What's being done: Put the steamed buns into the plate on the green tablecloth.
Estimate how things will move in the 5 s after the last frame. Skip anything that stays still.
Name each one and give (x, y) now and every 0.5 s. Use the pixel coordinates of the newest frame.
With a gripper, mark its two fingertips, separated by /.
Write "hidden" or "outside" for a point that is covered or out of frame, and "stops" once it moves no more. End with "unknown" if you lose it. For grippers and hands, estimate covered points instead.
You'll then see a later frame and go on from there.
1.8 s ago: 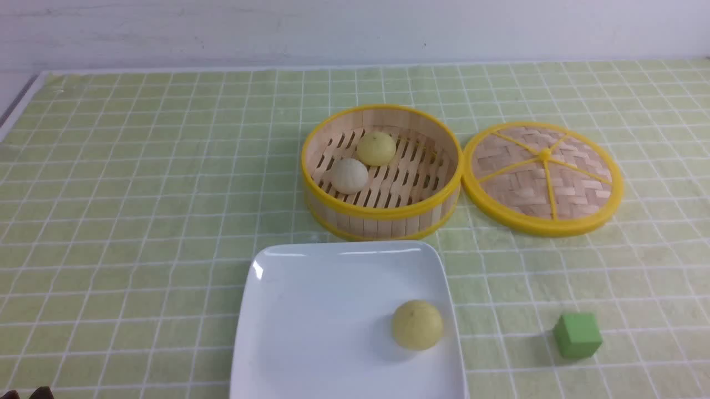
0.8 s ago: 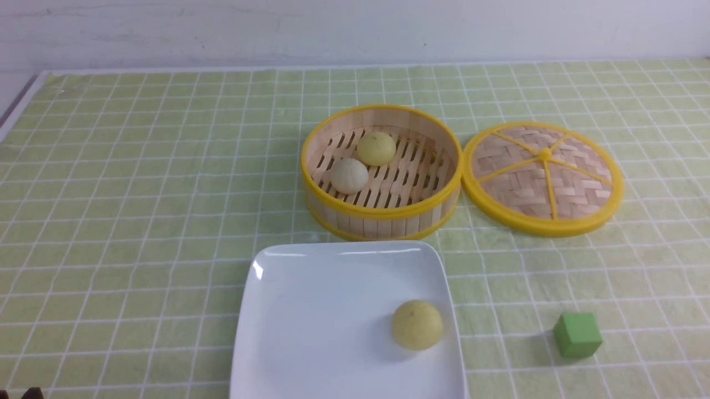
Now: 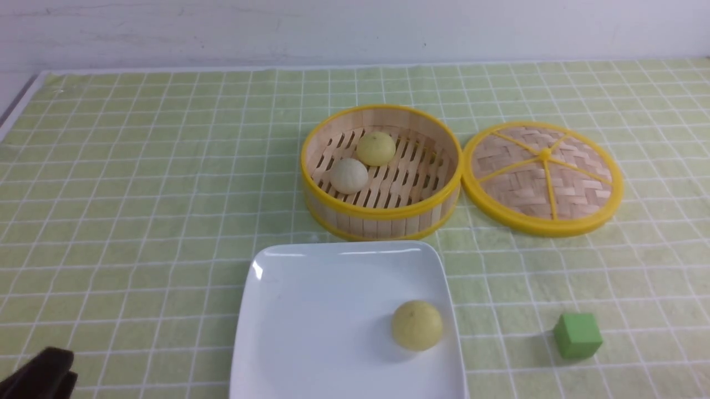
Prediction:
white steamed bun: (348, 175) (348, 175) (351, 175) (349, 175) (339, 173) (291, 198) (307, 278) (342, 288) stops
yellow steamed bun: (376, 149) (376, 149) (376, 149) (376, 149) (376, 149) (376, 149) (376, 149) (376, 149) (376, 149) (375, 151) (343, 64)
robot's left gripper: (64, 377)/(61, 358) (9, 336)/(9, 336) (216, 240)/(218, 239) (333, 165)/(366, 168) (338, 167)/(352, 169) (290, 189)/(293, 189) (292, 268)/(329, 271) (334, 191)/(335, 191) (351, 127)/(373, 124) (355, 151)/(389, 147) (353, 61)/(355, 61)
robot's right gripper: outside outside (691, 360)/(699, 360) (685, 347)/(704, 347) (684, 346)/(707, 346) (683, 347)/(707, 347) (680, 346)/(705, 346) (678, 346)/(704, 346) (672, 346)/(698, 346) stops

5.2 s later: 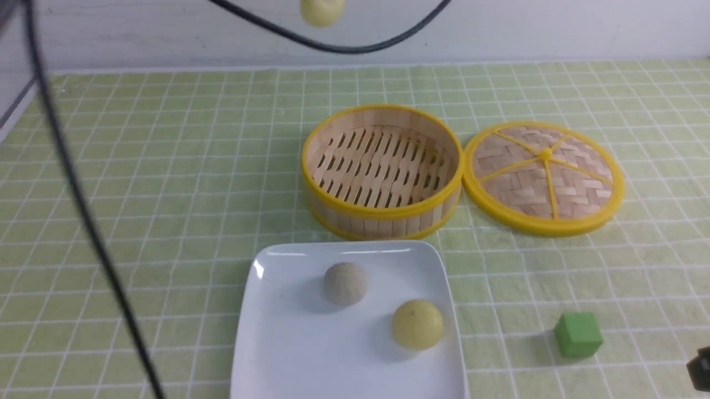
yellow steamed bun: (322, 6) (273, 319) (287, 319) (290, 322) (291, 321) (285, 320) stops
robot's left gripper: outside (272, 311)/(278, 311) (270, 303)/(315, 301) (273, 303)/(312, 301) (287, 296)/(292, 296) (258, 275)/(259, 275) (124, 338)/(125, 338) (131, 335)/(132, 335) (88, 365)/(90, 365) outside outside
robot's right gripper: (670, 347)/(695, 348) (674, 339)/(693, 338) outside outside outside outside outside stops

